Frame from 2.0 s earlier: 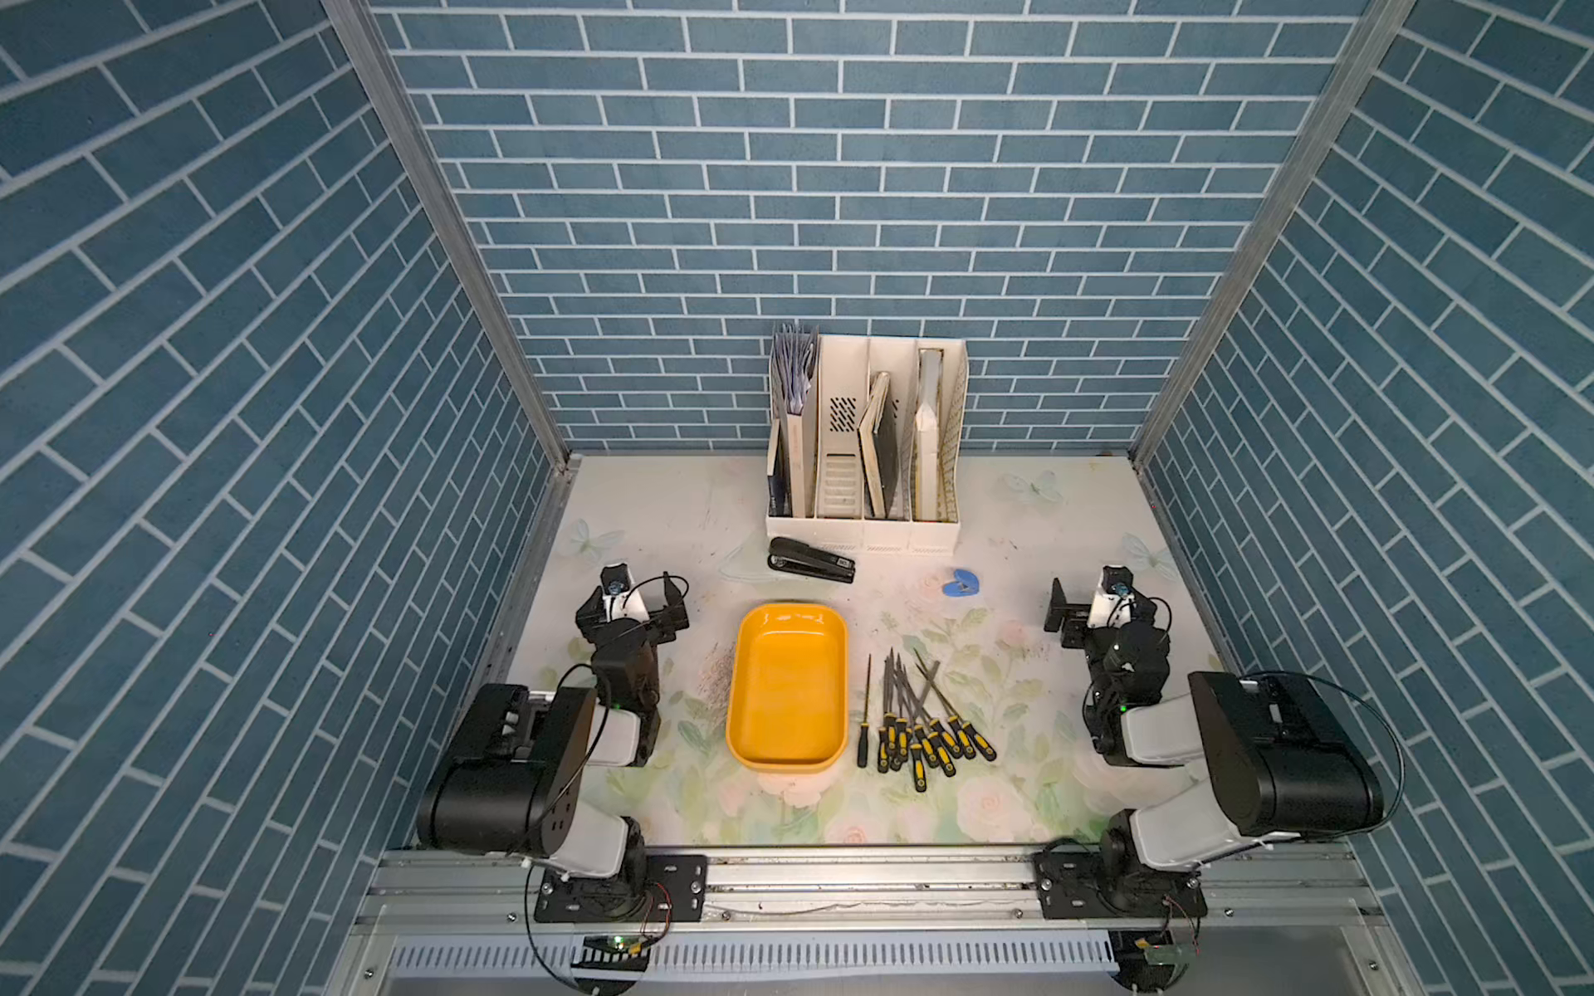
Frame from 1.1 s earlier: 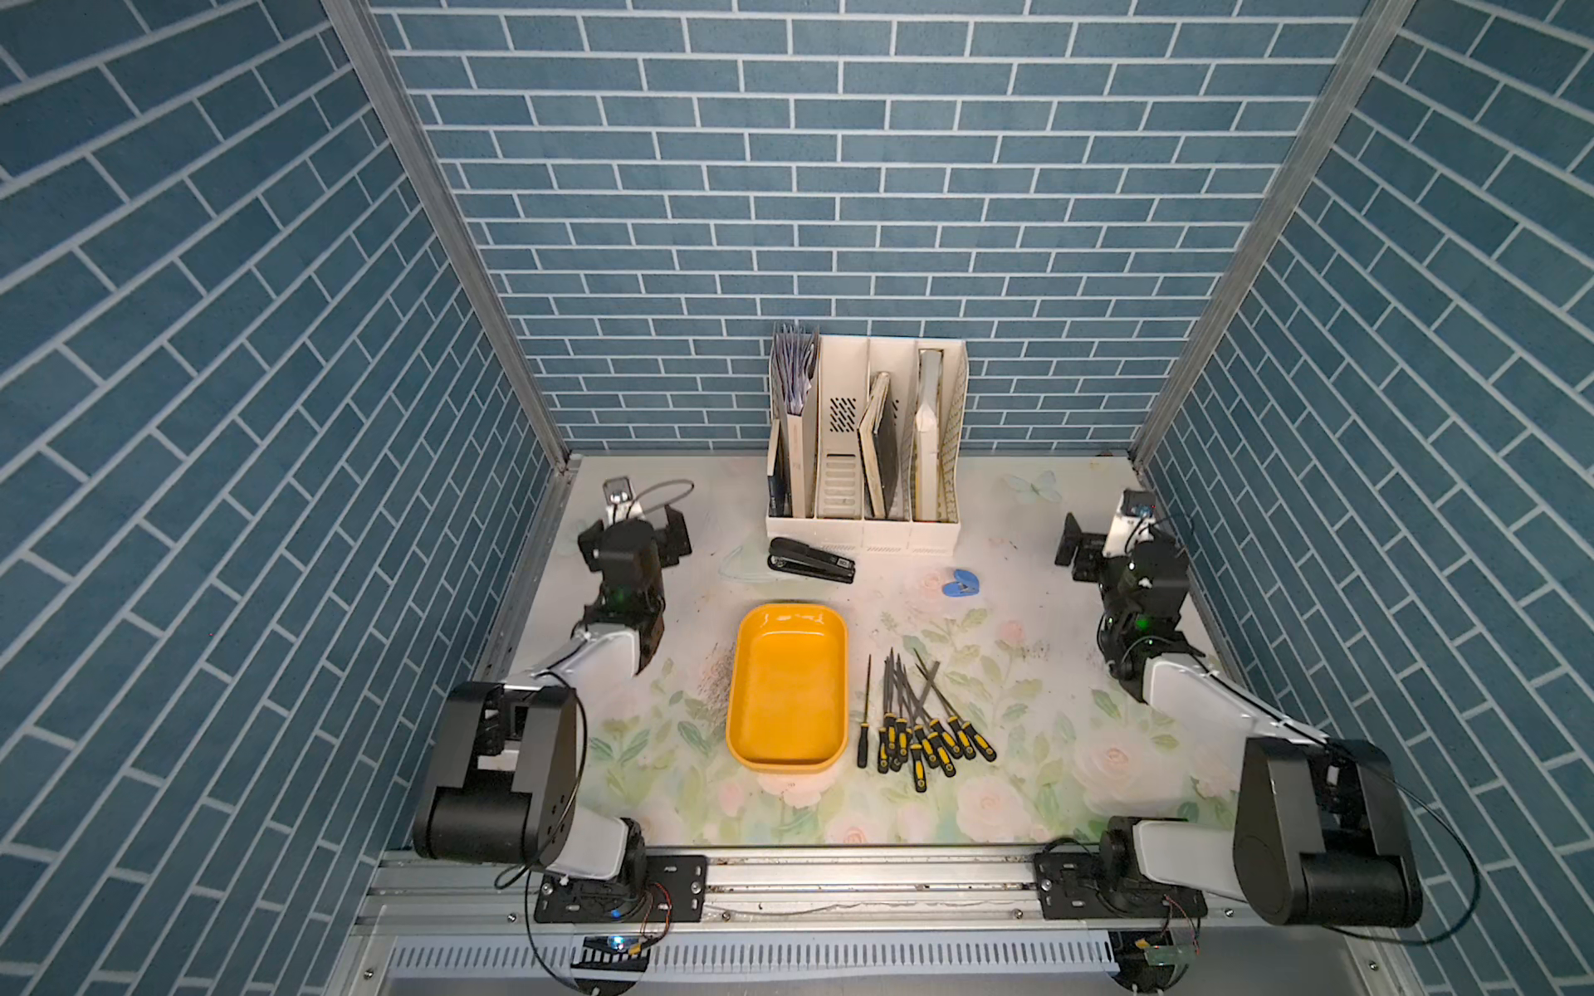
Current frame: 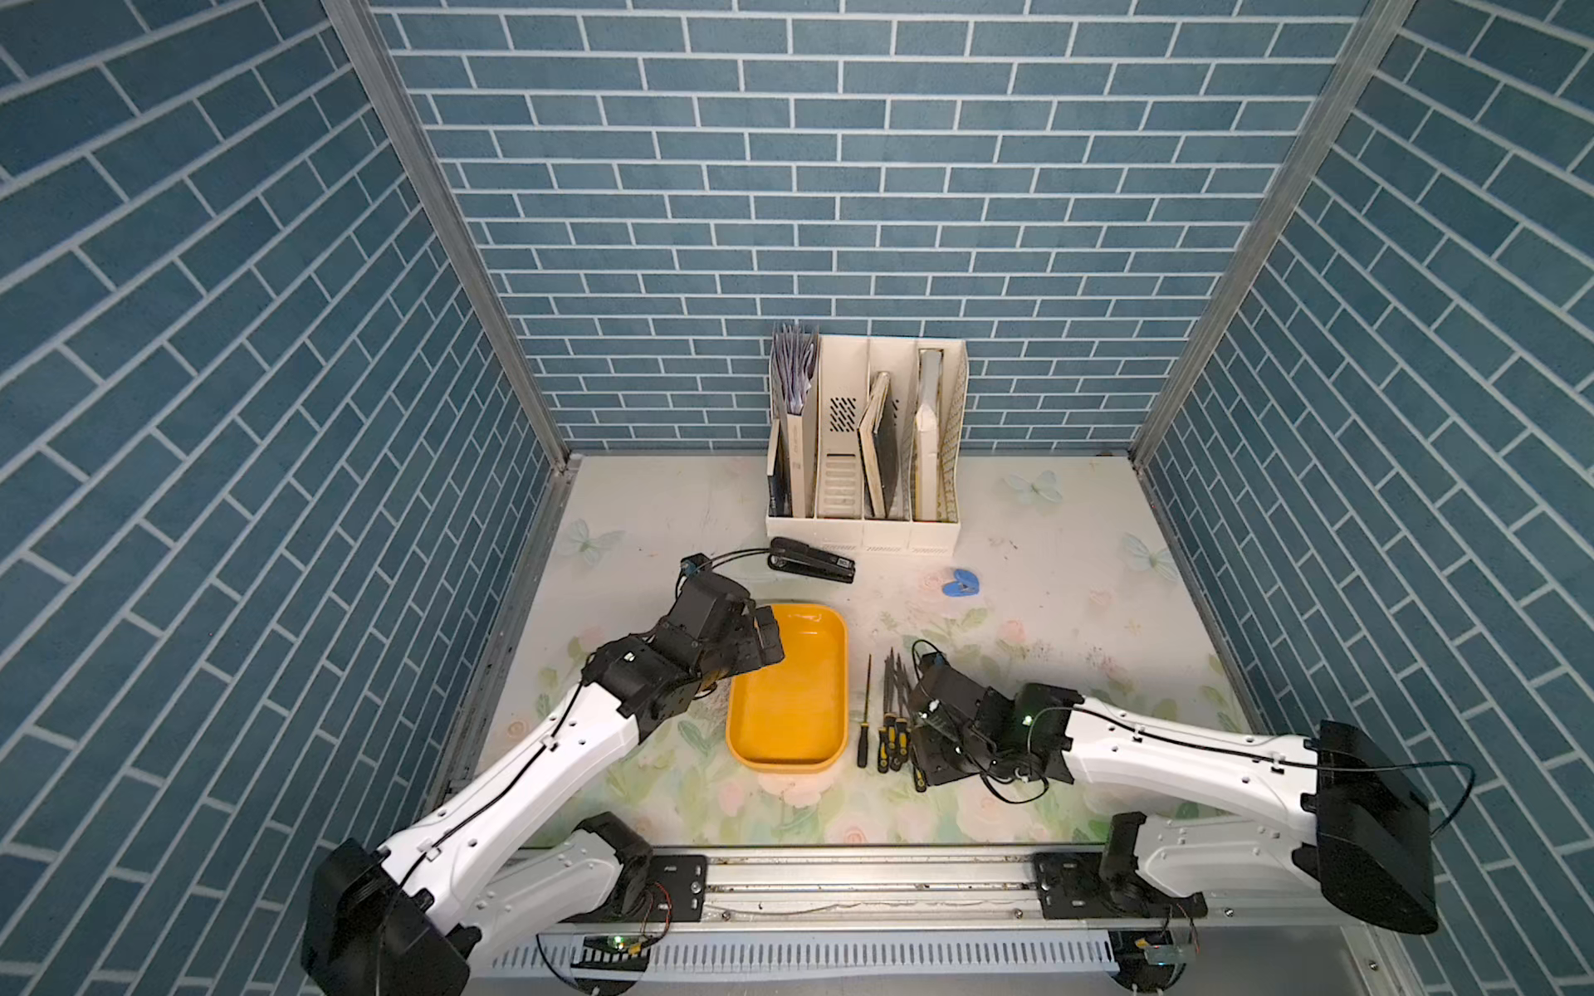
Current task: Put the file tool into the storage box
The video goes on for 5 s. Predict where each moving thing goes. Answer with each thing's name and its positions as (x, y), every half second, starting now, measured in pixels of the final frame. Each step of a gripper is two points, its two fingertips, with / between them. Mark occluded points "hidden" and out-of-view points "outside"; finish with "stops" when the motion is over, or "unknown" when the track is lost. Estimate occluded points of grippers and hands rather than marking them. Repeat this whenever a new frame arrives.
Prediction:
file with black and yellow handle: (912, 730) (912, 730) (914, 725) (924, 720) (929, 705) (921, 707) (912, 707) (893, 709) (838, 718) (798, 711) (762, 700)
left gripper: (762, 613)/(780, 655) (762, 615)/(780, 660) (762, 615)/(780, 660) (765, 615)/(780, 660) (834, 613)/(852, 647) (869, 635)/(879, 670) (871, 641)/(882, 669) (861, 665)/(866, 674) (818, 665)/(825, 668) (787, 661)/(796, 662) (759, 655)/(769, 655)
right gripper: (917, 784)/(914, 747) (912, 792)/(904, 757) (909, 789)/(904, 757) (929, 787)/(924, 764) (939, 769)/(939, 747) (941, 774)/(939, 749) (938, 772)/(932, 748) (928, 771)/(921, 742) (912, 765)/(894, 730) (912, 759)/(892, 723) (916, 752)/(896, 717)

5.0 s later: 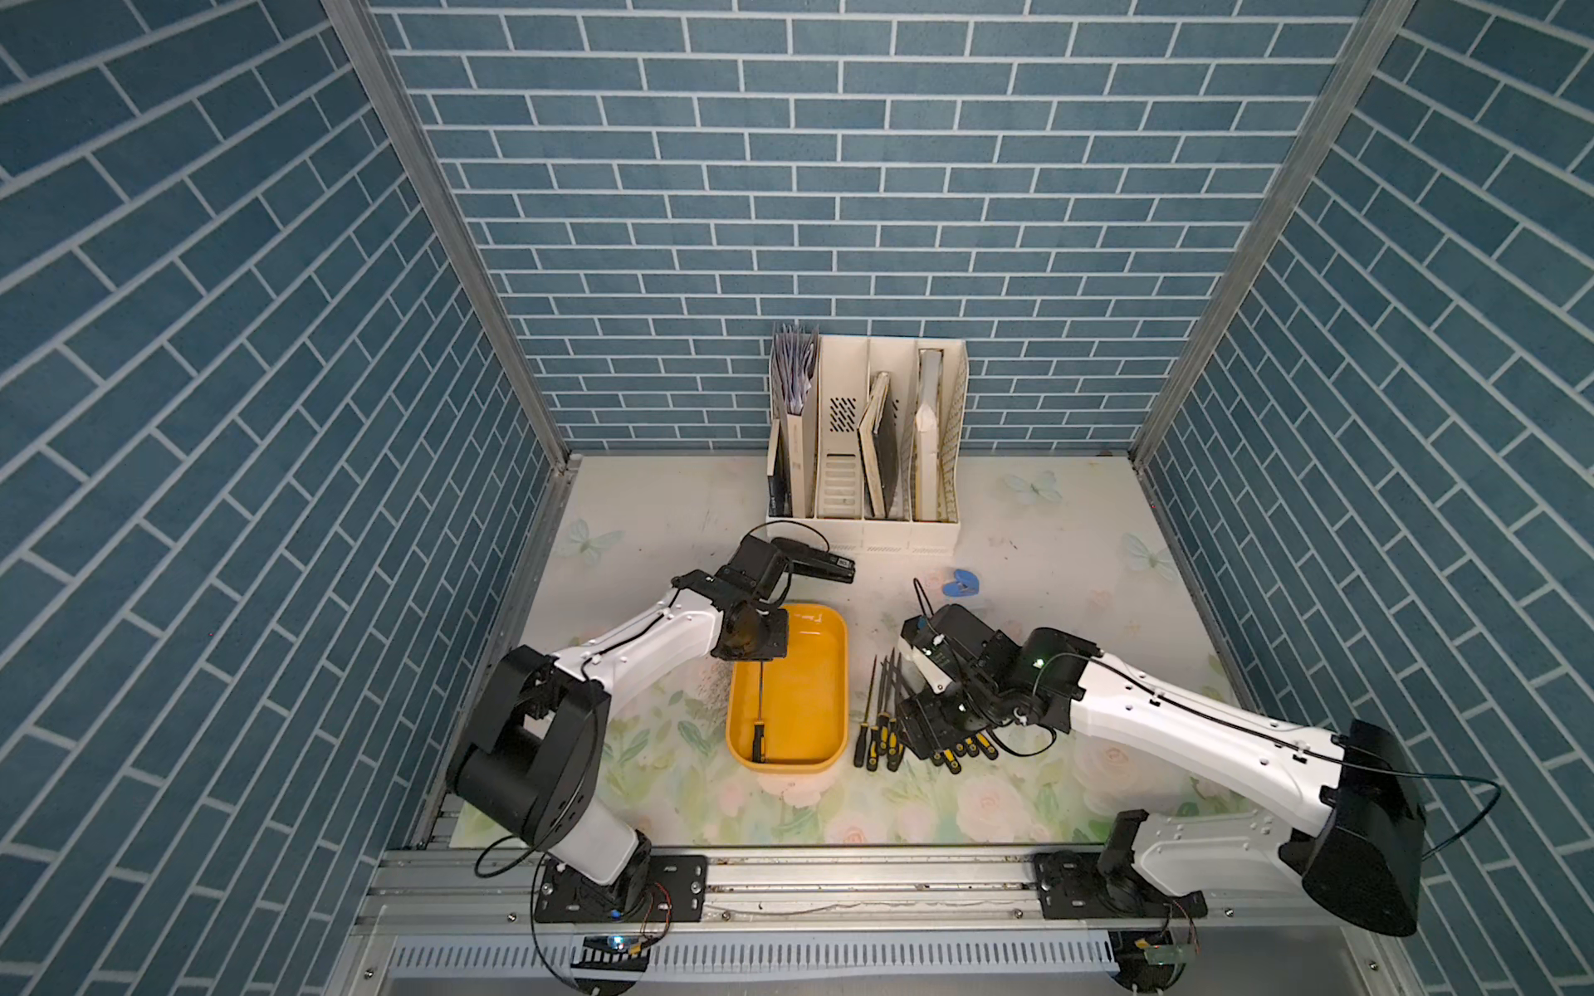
left gripper: (757, 655)/(767, 655) (751, 656)/(781, 656) (777, 640)/(805, 635) (780, 642)/(807, 637) (780, 643)/(807, 638) (780, 645)/(807, 640) (780, 647)/(804, 642) (779, 648)/(804, 643) (778, 649)/(804, 644) (786, 645)/(812, 645) (845, 616)/(859, 646)

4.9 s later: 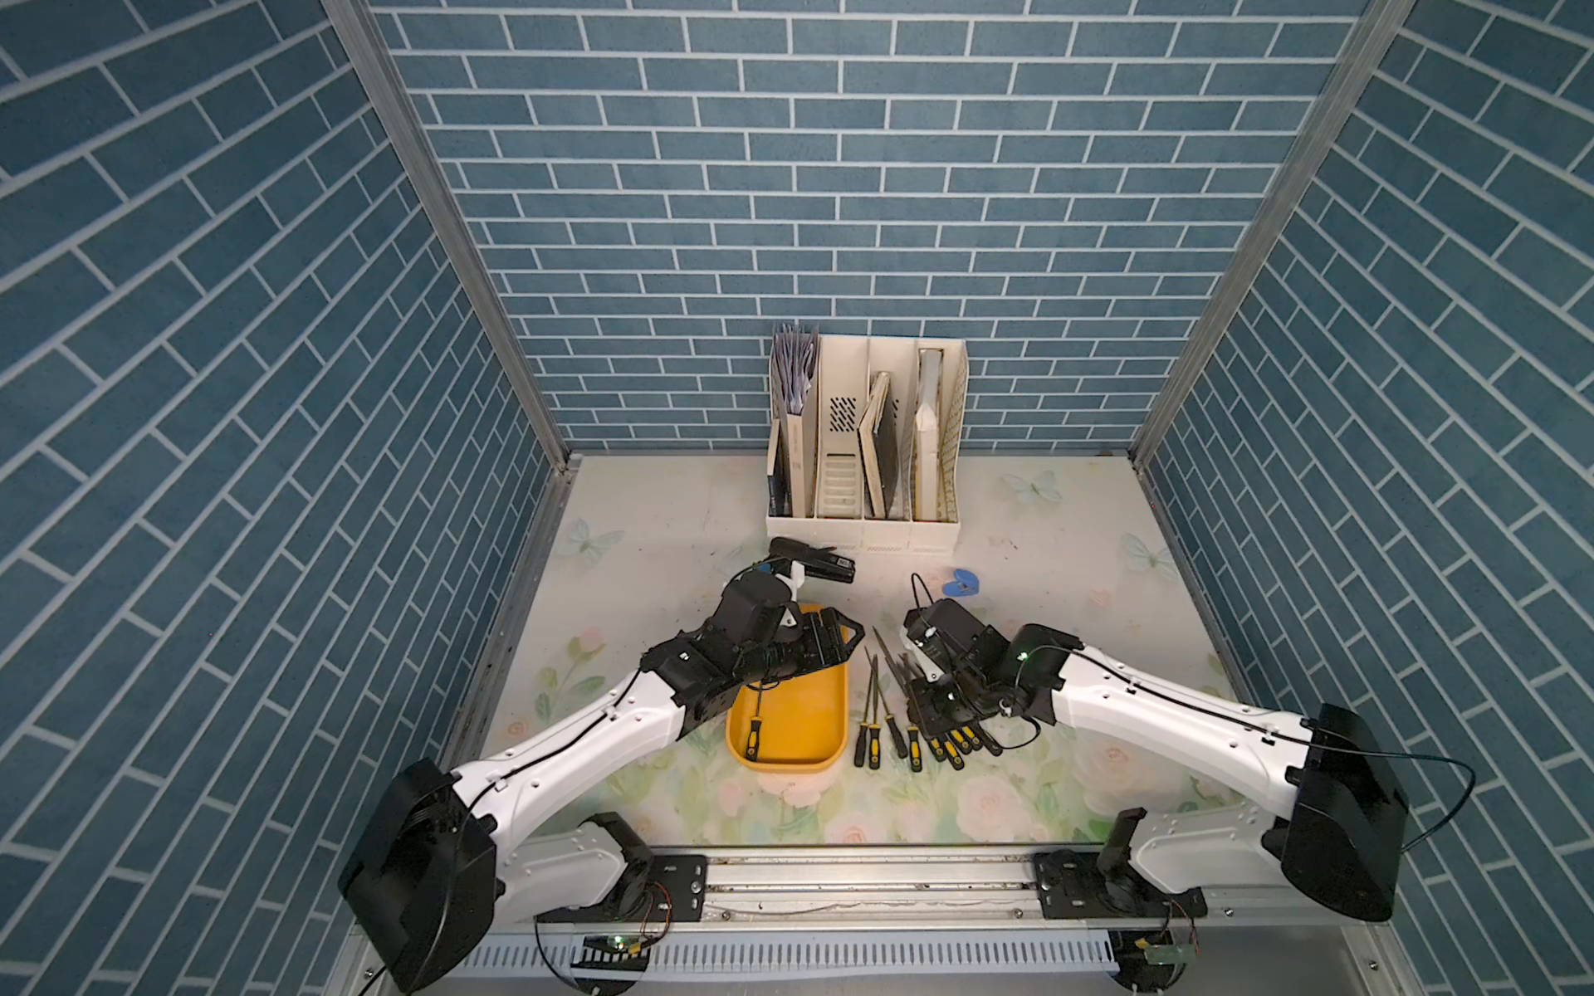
file with black and yellow handle: (904, 682) (879, 695) (859, 692) (796, 676) (773, 689) (775, 702) stops
left gripper: (844, 615)/(859, 645) (852, 625)/(857, 655) (839, 642)/(844, 650) (786, 629)/(795, 630) (769, 649)/(779, 649) (762, 667)/(782, 665) (759, 657)/(787, 652) (760, 642)/(787, 637) stops
right gripper: (924, 725)/(914, 712) (897, 740)/(889, 722) (874, 737)/(862, 712) (882, 711)/(870, 683) (910, 731)/(893, 702) (917, 754)/(899, 725) (904, 754)/(888, 726) stops

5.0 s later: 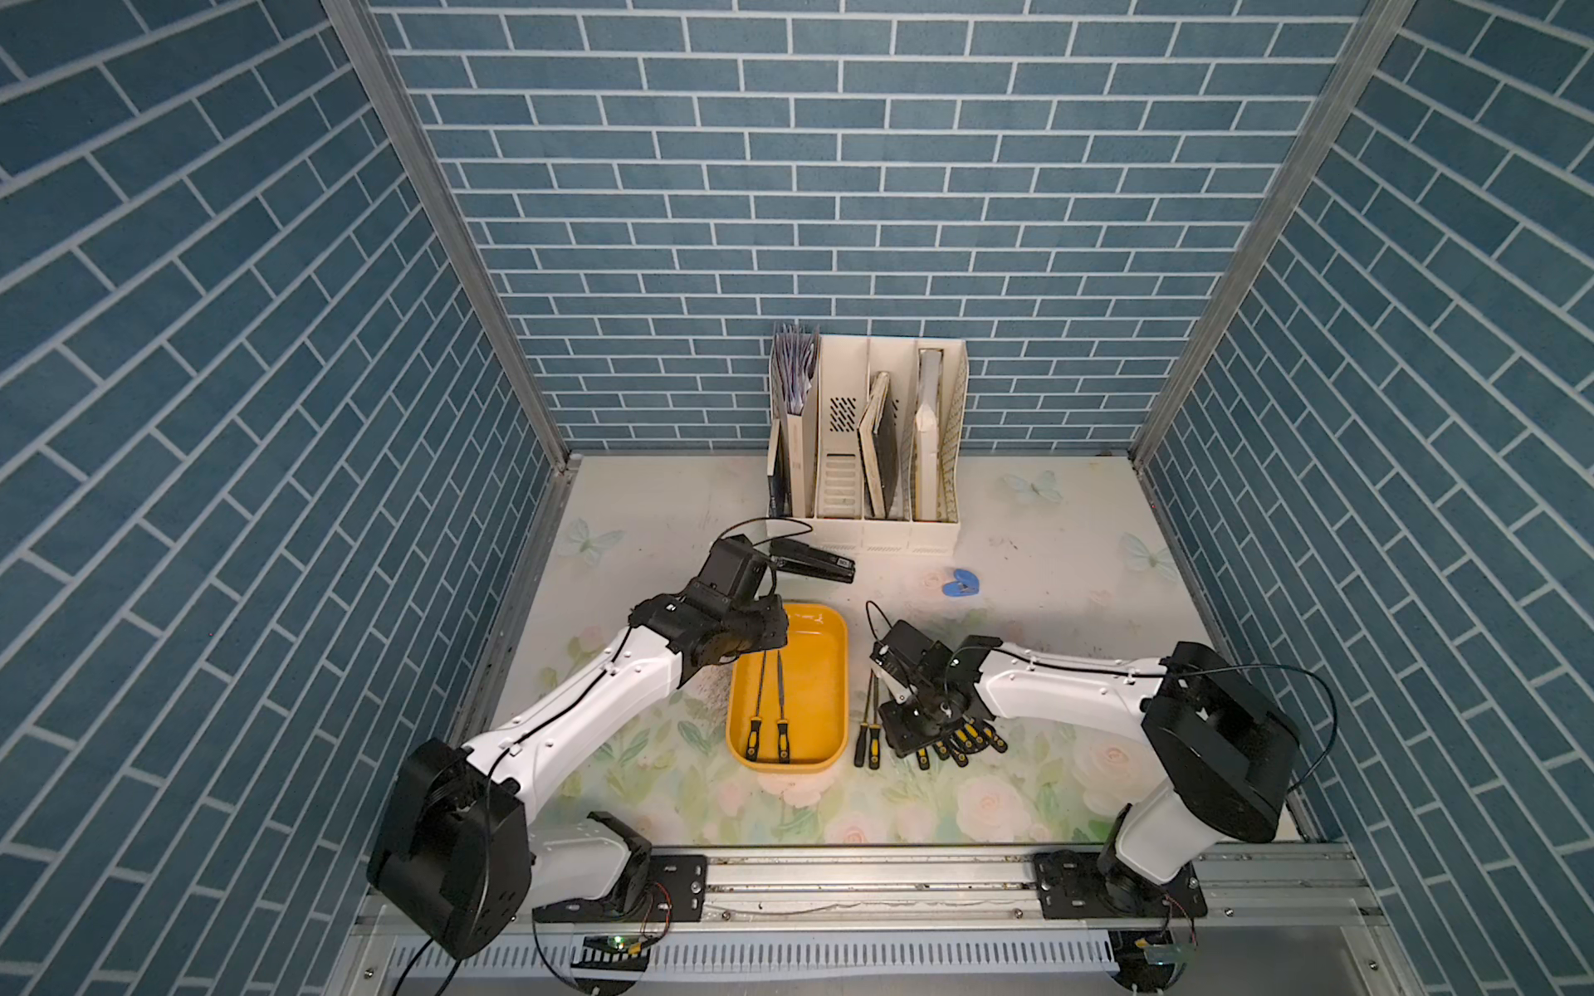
file with black and yellow handle: (889, 702) (892, 697) (897, 685) (876, 685) (844, 683) (772, 667) (773, 681) (774, 694) stops
left gripper: (760, 642)/(787, 637) (770, 642)/(794, 632) (857, 613)/(867, 645) (849, 627)/(852, 647) (824, 633)/(830, 639) (764, 620)/(775, 620) (761, 632)/(778, 629) (757, 645)/(780, 639) (754, 655)/(782, 647) stops
right gripper: (899, 747)/(889, 727) (909, 742)/(899, 725) (917, 730)/(909, 715) (895, 737)/(884, 718) (876, 730)/(861, 705) (874, 706)/(860, 679) (876, 725)/(861, 698) (878, 744)/(863, 717) (881, 759)/(867, 733) stops

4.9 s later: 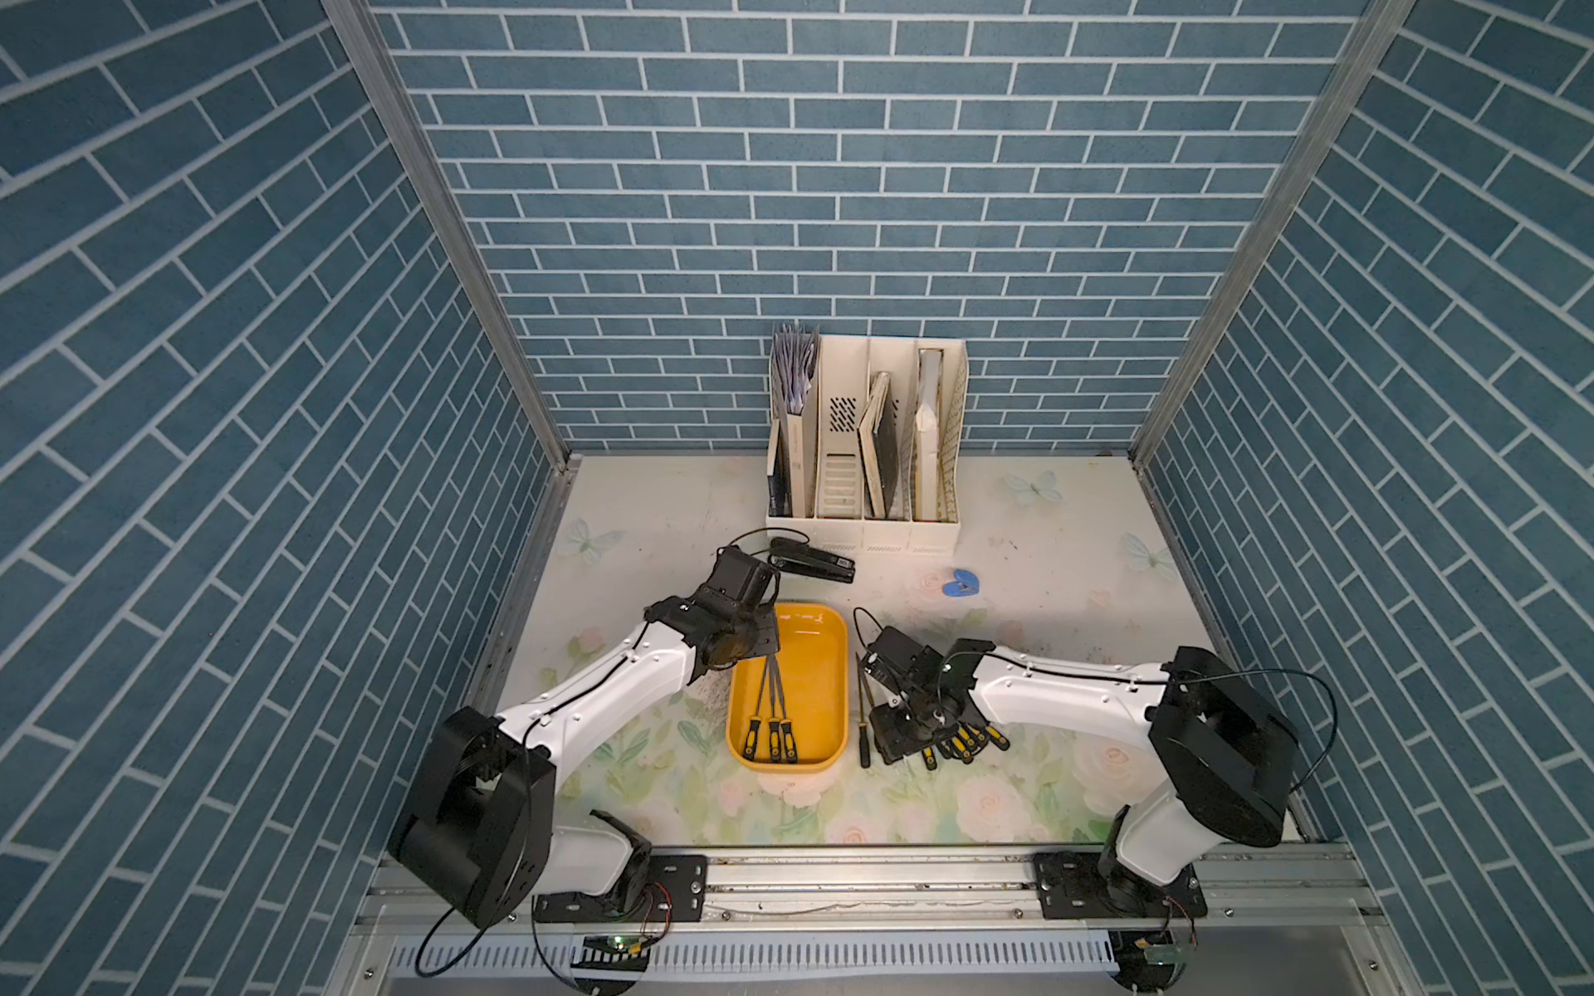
file with black and yellow handle: (877, 710) (877, 707) (877, 690) (868, 678) (844, 682) (796, 679) (765, 696) stops
file with black handle: (862, 712) (862, 712) (862, 712) (862, 712) (862, 712) (862, 712) (862, 712) (862, 712) (864, 710) (878, 705) (888, 687)
left gripper: (747, 655)/(775, 647) (747, 655)/(775, 647) (785, 624)/(804, 636) (822, 595)/(833, 625) (819, 619)/(827, 629) (786, 632)/(795, 633) (761, 651)/(774, 651) (757, 658)/(780, 655) (757, 647)/(787, 642) (763, 640)/(792, 633) (804, 605)/(818, 624)
right gripper: (889, 754)/(879, 735) (887, 752)/(877, 732) (892, 740)/(883, 722) (888, 733)/(880, 714) (864, 738)/(851, 711) (858, 730)/(843, 702) (867, 739)/(852, 712) (868, 750)/(855, 725) (877, 754)/(867, 735) (895, 748)/(887, 730) (910, 735)/(902, 717)

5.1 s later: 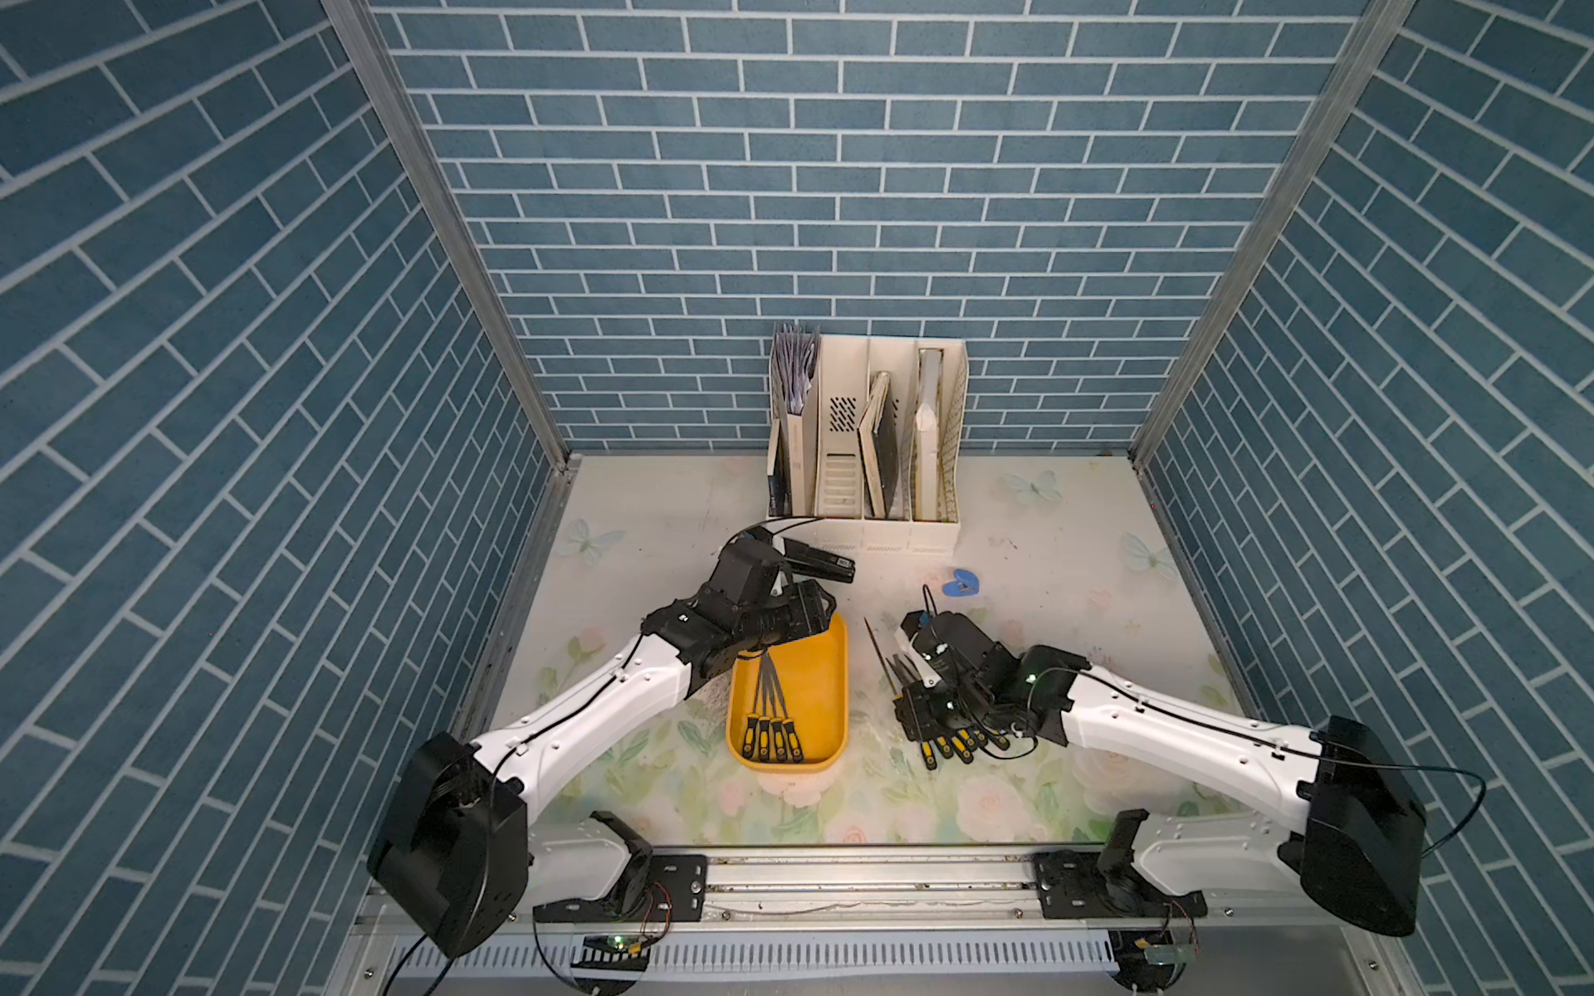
file with black handle: (889, 680) (864, 682) (847, 685) (795, 681) (776, 690) stops
file with black and yellow handle: (912, 715) (912, 715) (912, 715) (912, 715) (912, 715) (912, 715) (911, 714) (908, 710) (902, 700) (876, 697) (858, 695)
left gripper: (822, 590)/(829, 622) (844, 603)/(844, 632) (829, 632)/(837, 632) (785, 634)/(794, 634) (766, 646)/(776, 646) (762, 653)/(779, 650) (758, 644)/(785, 637) (769, 630)/(793, 629) (816, 593)/(825, 623) (843, 604)/(848, 639) (842, 635)/(849, 640)
right gripper: (912, 730)/(904, 712) (887, 732)/(877, 712) (872, 732)/(852, 705) (898, 730)/(880, 703) (920, 745)/(903, 720) (930, 763)/(912, 740) (926, 766)/(911, 744) (924, 758)/(914, 741) (926, 752)/(916, 735) (899, 747)/(889, 728) (883, 754)/(863, 725)

